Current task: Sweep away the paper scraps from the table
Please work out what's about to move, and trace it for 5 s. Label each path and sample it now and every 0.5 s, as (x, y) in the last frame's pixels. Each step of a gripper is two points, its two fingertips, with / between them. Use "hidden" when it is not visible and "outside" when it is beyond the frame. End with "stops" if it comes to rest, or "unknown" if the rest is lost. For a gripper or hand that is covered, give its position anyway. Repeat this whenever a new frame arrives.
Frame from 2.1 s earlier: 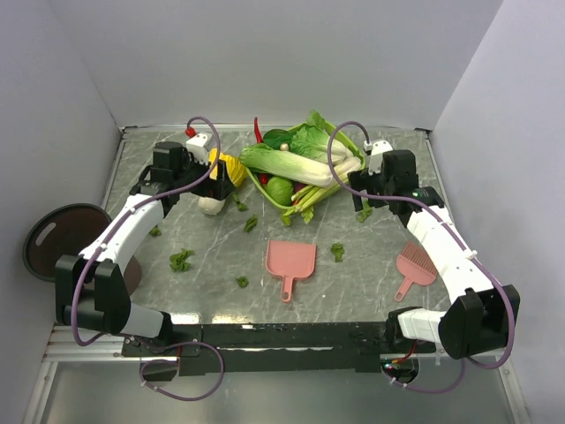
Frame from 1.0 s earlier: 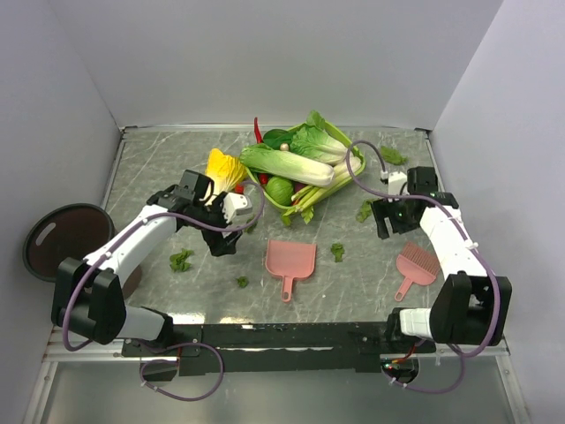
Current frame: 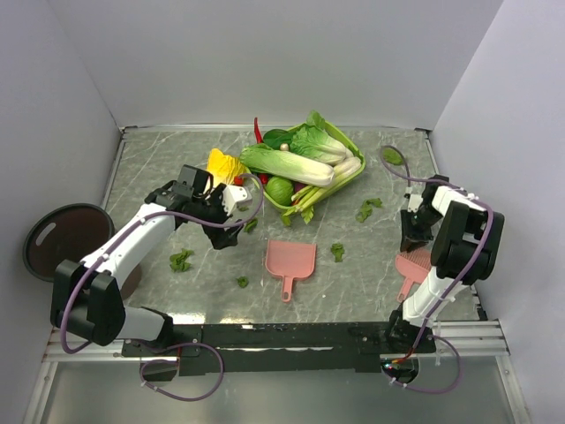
pink hand brush: (415, 268) (405, 249) (363, 165) (327, 138) (316, 143) (305, 153) (285, 160) (258, 119) (255, 88) (261, 85) (266, 93)
robot's left gripper: (227, 218)/(237, 243) (237, 194)/(249, 219) (268, 146)/(282, 169) (300, 133)/(315, 156) (311, 146)/(312, 147) (284, 172)/(284, 172) (270, 170)/(270, 171) (244, 113)/(244, 113) (247, 97)/(248, 97) (252, 93)/(253, 93) (252, 114)/(263, 119)
robot's right gripper: (402, 250)/(406, 251) (400, 225)/(400, 225) (357, 143)/(357, 143) (324, 116)/(324, 116) (315, 122)/(318, 122) (337, 149)/(351, 131) (311, 186)/(319, 162) (295, 150)/(304, 142) (263, 139)/(265, 135) (256, 141)/(256, 138) (270, 150)/(270, 149)

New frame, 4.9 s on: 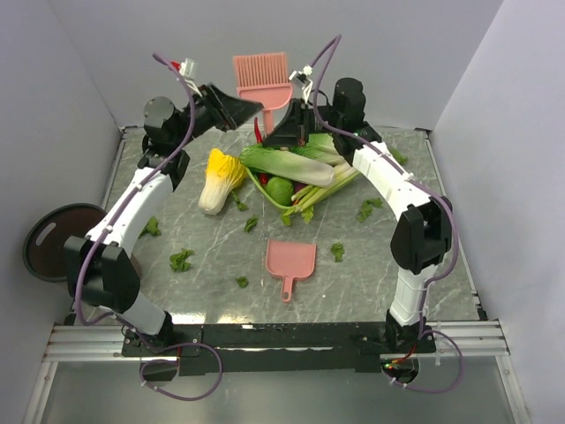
pink hand brush: (264, 86) (273, 128) (277, 147) (277, 153) (265, 137) (260, 130) (264, 142) (266, 163) (265, 176) (267, 172) (268, 171)
robot's left gripper: (252, 105)/(262, 105) (242, 117)/(253, 147) (276, 137)/(279, 165) (282, 153)/(282, 154) (263, 129)/(263, 129) (265, 128)/(265, 130) (251, 116)/(258, 141) (269, 154)/(270, 166) (267, 169)/(267, 170) (264, 157)/(264, 157) (264, 156)/(264, 157)
robot's right gripper: (263, 143)/(263, 143) (301, 172)/(301, 171) (297, 188)/(297, 188) (297, 183)/(299, 172) (309, 151)/(312, 143) (289, 153)/(289, 152) (302, 154)/(302, 154) (300, 172)/(300, 171) (302, 170)/(306, 152) (305, 157)/(306, 145) (296, 163)/(295, 155)

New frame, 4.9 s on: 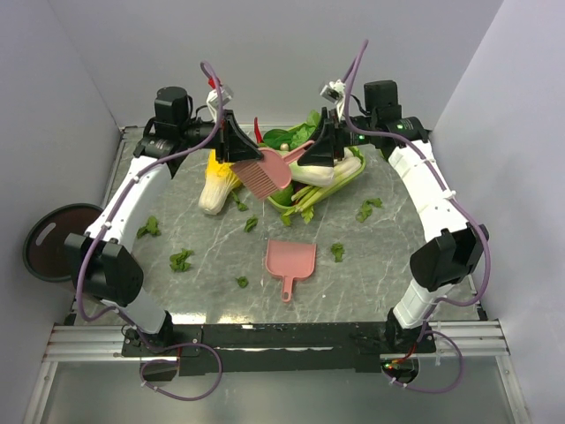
pink hand brush: (267, 171) (269, 172) (271, 175) (307, 177) (362, 162) hidden hidden hidden (372, 203) (353, 228) (354, 231)
broad green paper scrap: (392, 155) hidden hidden hidden hidden (392, 155) (392, 155) (386, 183) (383, 206) hidden hidden
small green paper scrap: (337, 252) (337, 252) (337, 252) (337, 252) (337, 252) (337, 252) (337, 252) (337, 252) (337, 252) (337, 252) (348, 248)
robot's left gripper: (264, 156)/(264, 157) (265, 157)/(265, 158) (266, 155)/(265, 157) (256, 188)/(264, 201) (258, 224)/(266, 236) (254, 229)/(262, 243) (247, 227)/(257, 250) (246, 226)/(256, 249) (248, 226)/(260, 246) stops
robot's right gripper: (297, 162)/(296, 154) (292, 162)/(292, 157) (290, 157)/(290, 157) (323, 165)/(324, 165) (371, 159)/(372, 159) (388, 141)/(390, 140) (395, 124)/(395, 123) (391, 165)/(391, 164) (382, 195)/(383, 194) (348, 227)/(349, 226) (363, 223)/(364, 222)

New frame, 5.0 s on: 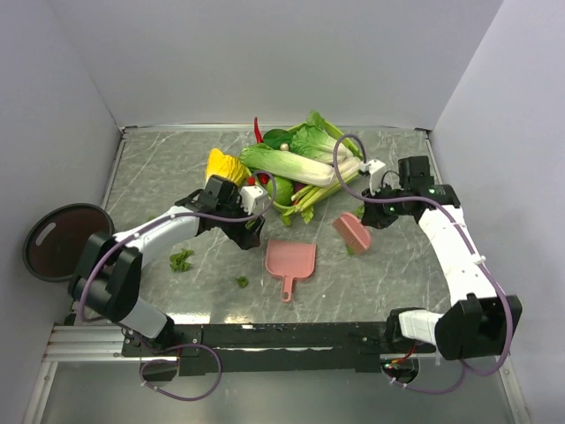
pink hand brush: (355, 231) (361, 204) (372, 195) (375, 194) (377, 194) (376, 197) (375, 198) (374, 199) (380, 201) (408, 203) (392, 189)
pink dustpan: (290, 263) (290, 263) (289, 263) (270, 267) (276, 260) (278, 257) (278, 257) (278, 257) (279, 258) (281, 258) (291, 258)
robot's left gripper: (244, 228)/(259, 245) (258, 236)/(271, 248) (265, 243)/(271, 248) (270, 243)/(270, 243) (280, 225)/(286, 232) (250, 230)/(259, 254) (245, 250)/(249, 274) (250, 259)/(252, 277) (254, 262)/(255, 268) (256, 260)/(257, 266) (266, 263)/(267, 269)
robot's right gripper: (362, 222)/(363, 221) (371, 199)/(372, 199) (379, 192)/(380, 191) (382, 190)/(383, 189) (383, 189)/(384, 189) (382, 191)/(383, 191) (382, 193)/(383, 192) (381, 193)/(382, 192) (382, 196)/(383, 195) (411, 202)/(412, 201) (400, 177)/(402, 176)

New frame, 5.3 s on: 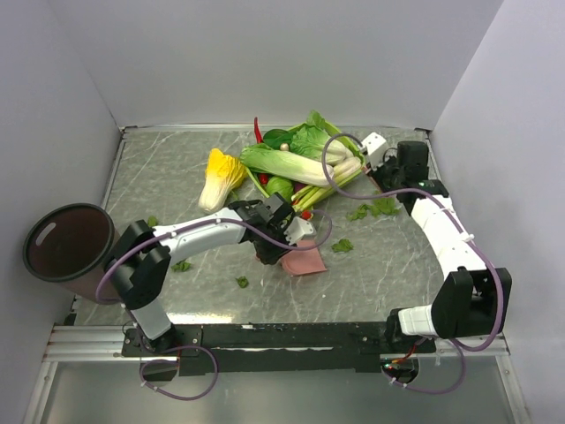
pink hand brush: (379, 178) (373, 198) (357, 222) (356, 227) (363, 228) (361, 243) (335, 249) (340, 237) (361, 216) (368, 206) (368, 202)
pink dustpan: (298, 258) (299, 259) (304, 256) (301, 258) (295, 263) (296, 266) (304, 268) (308, 267) (315, 242) (306, 223) (284, 202)
broad green paper scrap: (385, 207) (380, 212) (371, 231) (357, 244) (345, 254) (338, 260) (319, 273) (312, 273) (318, 253) (309, 233) (286, 209)
long green paper scrap: (360, 212) (364, 215) (352, 234) (342, 245) (335, 251) (330, 258) (314, 274) (308, 273) (313, 253) (304, 233) (281, 209)
small green paper scrap: (343, 246) (343, 246) (341, 247) (330, 257) (318, 268) (314, 272) (310, 277) (304, 274) (308, 255) (298, 235) (276, 211)
robot's left gripper: (272, 257)/(275, 264) (273, 260)/(276, 266) (278, 260)/(281, 266) (281, 259)/(284, 265) (270, 261)/(272, 268) (267, 265)/(269, 272) (279, 266)/(280, 273) (279, 267)/(280, 274) (282, 250)/(283, 257) (286, 235)/(287, 243) (256, 214)/(258, 221)
robot's right gripper: (380, 179)/(381, 178) (374, 199)/(375, 199) (363, 214)/(364, 213) (346, 238)/(347, 237) (371, 223)/(372, 222) (371, 237)/(373, 236) (341, 244)/(342, 244) (355, 230)/(356, 230) (376, 211)/(377, 210) (382, 197)/(384, 197) (377, 192)/(379, 192)

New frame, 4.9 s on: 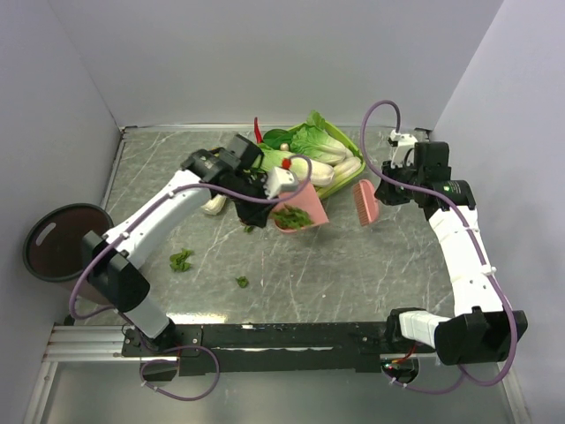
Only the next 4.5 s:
pink hand brush: (368, 201) (366, 203) (361, 207) (357, 207) (355, 206) (354, 208) (351, 211) (345, 215) (341, 221) (341, 223)
pink dustpan: (294, 210) (253, 178) (195, 164) (133, 163) (84, 175) (52, 205) (16, 231) (9, 241) (3, 224) (2, 208)
broad green paper scrap: (296, 216) (257, 184) (201, 165) (140, 161) (94, 172) (83, 191) hidden hidden hidden hidden
long green paper scrap: (290, 216) (252, 185) (196, 166) (136, 162) (90, 173) (80, 193) hidden hidden hidden hidden
small green paper scrap: (285, 219) (246, 188) (190, 169) (132, 166) (89, 177) (81, 199) hidden hidden hidden hidden
robot's left gripper: (264, 220)/(266, 227) (224, 198)/(229, 204) (172, 190)/(179, 193) (114, 191)/(124, 191) (71, 210)/(83, 208) (59, 247)/(71, 244) (30, 272)/(44, 270) outside/(10, 282) outside outside
robot's right gripper: (377, 194)/(378, 194) (375, 194)/(376, 194) (370, 197)/(371, 197) (366, 193)/(367, 193) (365, 192)/(366, 192) (362, 196)/(363, 196) (360, 196)/(361, 196) (351, 201)/(352, 201) (349, 206)/(351, 206) (349, 209)/(350, 209)

